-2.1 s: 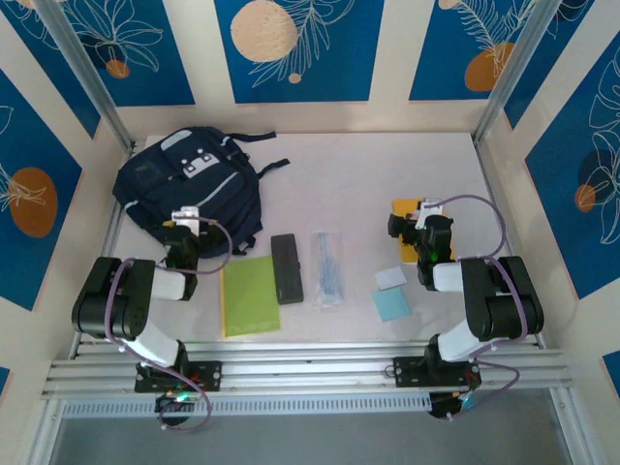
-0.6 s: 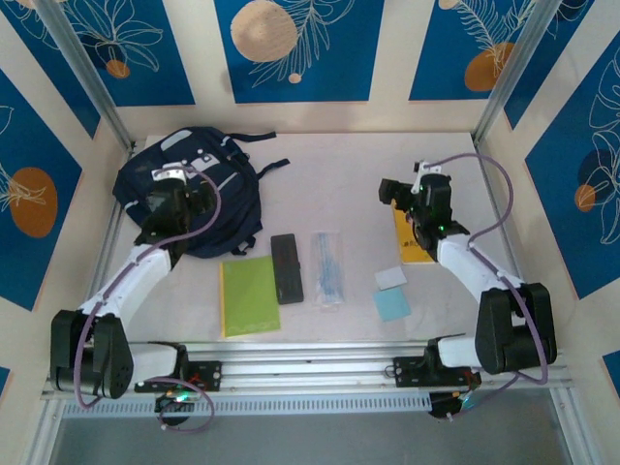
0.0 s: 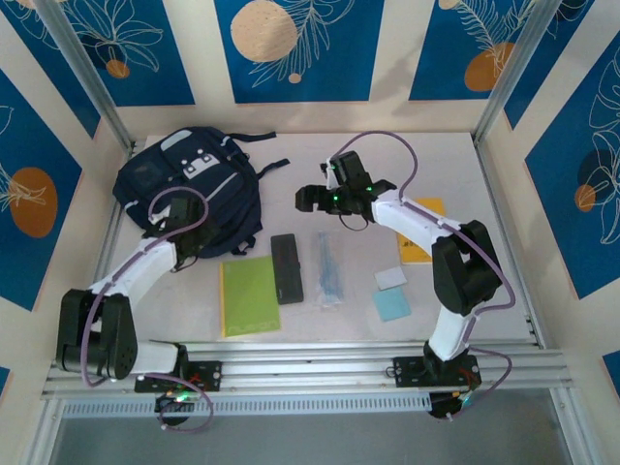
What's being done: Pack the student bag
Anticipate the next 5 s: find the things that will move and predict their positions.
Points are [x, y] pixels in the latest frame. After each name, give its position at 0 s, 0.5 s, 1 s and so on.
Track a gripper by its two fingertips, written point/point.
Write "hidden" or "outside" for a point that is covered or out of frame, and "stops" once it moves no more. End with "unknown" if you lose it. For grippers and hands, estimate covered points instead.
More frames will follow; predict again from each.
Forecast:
navy blue backpack: [190, 191] [191, 185] [223, 178] [240, 184] [245, 185] [285, 184] [313, 187] [318, 194] [329, 194] [346, 184] [350, 184]
black pencil case: [287, 268] [287, 268] [287, 268] [287, 268] [288, 272] [289, 275] [289, 275] [289, 275] [287, 270] [284, 257] [280, 249]
left gripper: [217, 225]/[208, 236] [219, 222]/[212, 233] [265, 210]/[256, 224] [296, 205]/[283, 223] [265, 214]/[251, 229] [269, 193]/[258, 210] [289, 191]/[279, 208] [301, 219]/[289, 232] [308, 224]/[296, 235] [308, 194]/[298, 206] [305, 174]/[298, 187]
right gripper: [296, 201]/[296, 201] [302, 211]/[302, 211] [290, 203]/[297, 209] [309, 198]/[328, 216] [318, 200]/[329, 213] [321, 214]/[327, 220] [334, 205]/[341, 211] [357, 180]/[366, 191] [377, 167]/[387, 180] [391, 173]/[399, 183] [391, 193]/[397, 202]

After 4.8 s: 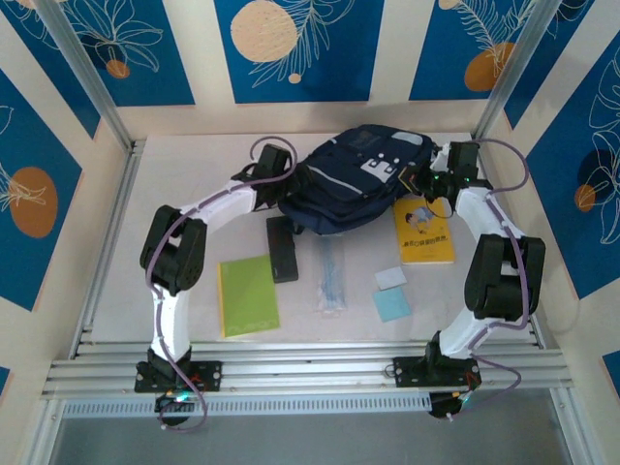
navy blue backpack: [356, 177] [340, 194] [340, 193] [327, 189] [333, 179] [334, 173] [332, 171] [330, 171] [327, 171] [326, 171] [332, 172]
left gripper: [308, 176]/[299, 189] [301, 171]/[295, 185] [293, 212]/[283, 224] [350, 249]/[340, 253] [354, 221]/[346, 225] [353, 212]/[347, 216] [351, 211]/[346, 215] [348, 208]/[344, 211] [345, 205]/[343, 209] [347, 206]/[346, 208] [337, 216]/[337, 216]
right gripper: [400, 176]/[406, 185] [377, 219]/[383, 227] [375, 212]/[387, 236] [375, 211]/[381, 219] [378, 202]/[383, 212] [377, 194]/[382, 206] [374, 189]/[378, 202] [370, 186]/[375, 199] [368, 183]/[372, 197] [369, 185]/[373, 199] [374, 184]/[380, 200]

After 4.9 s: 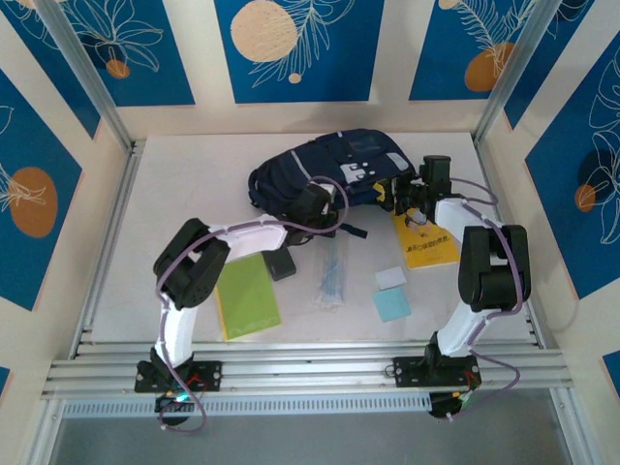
navy blue backpack: [330, 171] [339, 174] [347, 177] [351, 181] [349, 181] [341, 173] [339, 186] [341, 185] [336, 185] [335, 182] [344, 180]
left gripper: [337, 216]/[337, 216] [338, 214]/[338, 214] [340, 216]/[340, 216] [338, 228]/[338, 228] [305, 221]/[305, 221] [314, 212]/[314, 212] [369, 220]/[369, 220] [377, 216]/[377, 216] [347, 231]/[347, 231] [296, 210]/[296, 210] [291, 206]/[291, 206]
right gripper: [374, 185]/[379, 200] [373, 179]/[384, 203] [368, 180]/[381, 209] [348, 208]/[355, 222] [346, 209]/[352, 216] [358, 189]/[362, 193] [378, 189]/[395, 222] [376, 202]/[388, 237] [366, 216]/[374, 227] [362, 213]/[367, 218] [370, 210]/[374, 214]

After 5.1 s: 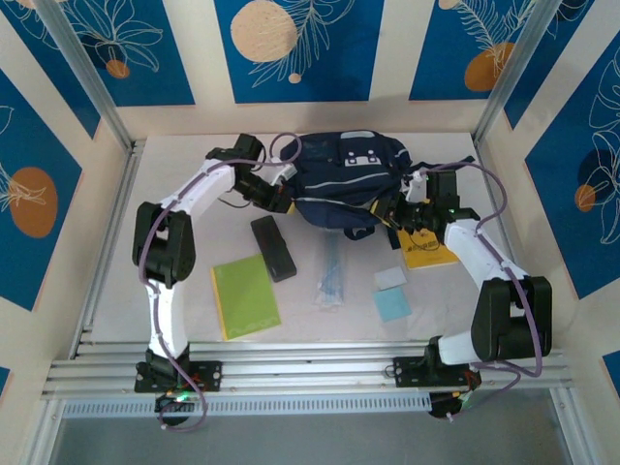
navy blue backpack: [346, 180] [325, 175] [311, 176] [298, 176] [289, 178] stops
yellow book: [424, 233] [424, 233] [424, 233] [424, 233] [424, 233] [424, 233] [424, 233] [421, 233] [395, 232] [395, 228] [395, 225]
small white notepad: [390, 278] [390, 278] [390, 278] [390, 278] [390, 278] [390, 278] [390, 278] [390, 278] [377, 277] stops
left gripper: [293, 206]/[293, 206] [308, 223]/[308, 223] [292, 219]/[292, 219] [276, 216]/[276, 216] [276, 213]/[272, 216] [299, 210]/[288, 221] [358, 229]/[350, 235] [381, 229]/[373, 235] [390, 228]/[381, 234] [388, 218]/[378, 227] [385, 209]/[375, 220]
right gripper: [372, 209]/[376, 214] [374, 184]/[379, 189] [363, 194]/[368, 199] [352, 204]/[357, 210] [359, 206]/[365, 212] [391, 196]/[400, 202] [434, 205]/[444, 212] [427, 218]/[447, 237] [400, 229]/[417, 247] [402, 223]/[413, 235] [403, 217]/[410, 224]

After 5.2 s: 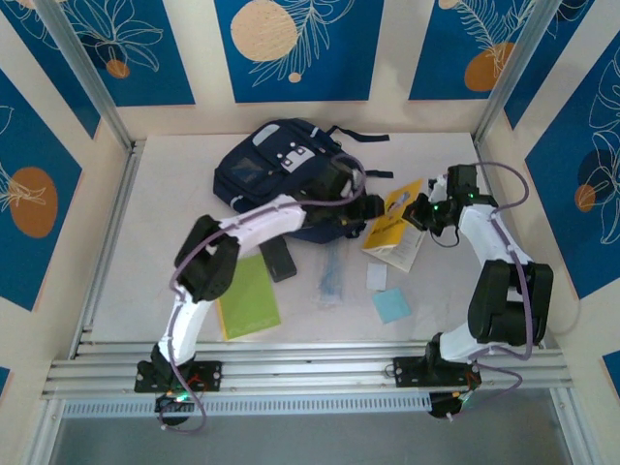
yellow book: [395, 224] [357, 200] [348, 200] [346, 205] [344, 204] [340, 181] [334, 178] [345, 182] [376, 188] [410, 194] [406, 196]
left gripper: [384, 205]/[374, 217] [342, 192]/[335, 204] [330, 195]/[326, 204] [327, 201]/[323, 207] [324, 201]/[322, 205] [323, 185]/[321, 190] [318, 189]/[316, 193] [320, 192]/[317, 209] [330, 199]/[324, 215] [343, 208]/[335, 216] [336, 212]/[331, 215]
right gripper: [404, 214]/[409, 219] [375, 195]/[378, 199] [368, 197]/[371, 201] [366, 206]/[369, 209] [365, 207]/[371, 215] [358, 189]/[376, 212] [334, 195]/[340, 220] [350, 200]/[354, 210] [380, 206]/[383, 210] [411, 212]/[414, 216] [410, 213]/[413, 217]

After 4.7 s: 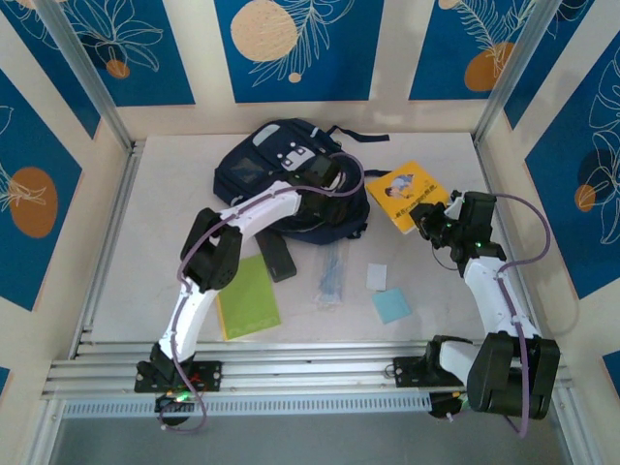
yellow book: [408, 196] [404, 196] [414, 201] [378, 198] [332, 186] [312, 181] hidden hidden hidden hidden hidden
left gripper: [346, 213]/[337, 219] [329, 211]/[327, 213] [325, 195]/[325, 195] [318, 170]/[318, 170] [318, 162]/[318, 162] [318, 161]/[318, 161] [301, 188]/[297, 192] [284, 215]/[276, 223] [258, 257]/[248, 267] [240, 290]/[231, 298] [241, 292]/[232, 299]
right gripper: [411, 213]/[414, 217] [409, 213]/[412, 217] [416, 218]/[418, 222] [384, 212]/[387, 216] [337, 198]/[340, 201] [326, 197]/[328, 204] [309, 228]/[312, 234] [291, 260]/[296, 264] [270, 278]/[276, 283] [255, 282]/[261, 287] [263, 283]/[269, 290]

